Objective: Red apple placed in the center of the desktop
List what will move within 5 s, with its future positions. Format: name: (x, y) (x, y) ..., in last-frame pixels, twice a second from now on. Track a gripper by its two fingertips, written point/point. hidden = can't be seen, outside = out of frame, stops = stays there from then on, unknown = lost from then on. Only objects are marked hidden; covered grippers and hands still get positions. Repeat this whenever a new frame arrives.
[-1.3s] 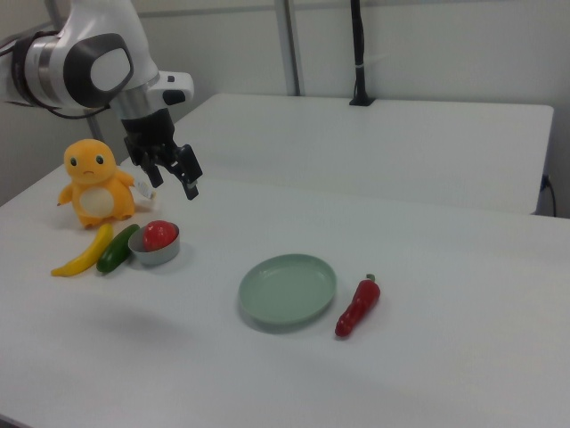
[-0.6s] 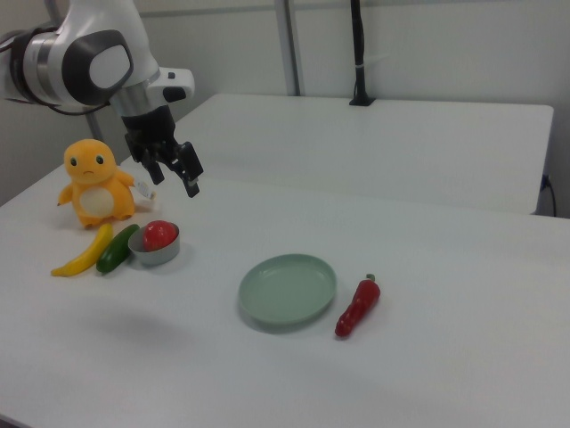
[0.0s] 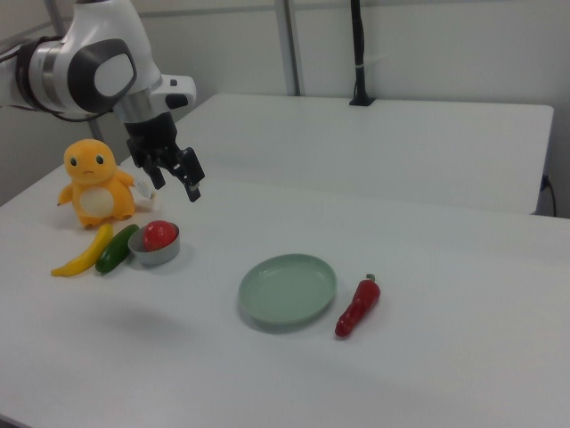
red apple: (159, 236) (159, 236) (159, 236) (159, 236) (160, 236) (162, 236) (165, 237) (170, 240) (175, 243) (182, 250) (193, 266)
gripper: (196, 199)/(164, 188) (190, 204)/(154, 198) (180, 221)/(143, 219) (178, 229)/(143, 230) (180, 230)/(145, 232) (177, 233)/(151, 236) (174, 226)/(148, 229) (158, 198)/(131, 201) (174, 222)/(143, 226) (197, 250)/(167, 253) (209, 265)/(180, 267)

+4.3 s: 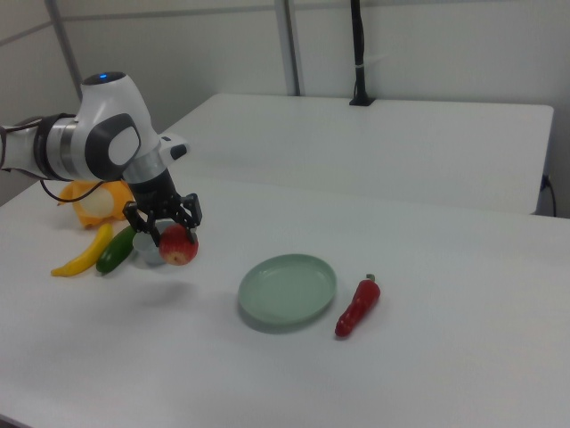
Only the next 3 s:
red apple: (178, 245) (189, 261) (196, 270) (197, 272) stops
gripper: (193, 241)/(163, 244) (208, 260)/(179, 263) (214, 263)/(181, 266) (218, 261)/(180, 264) (209, 235)/(169, 236) (187, 210)/(150, 204) (181, 211)/(145, 204)

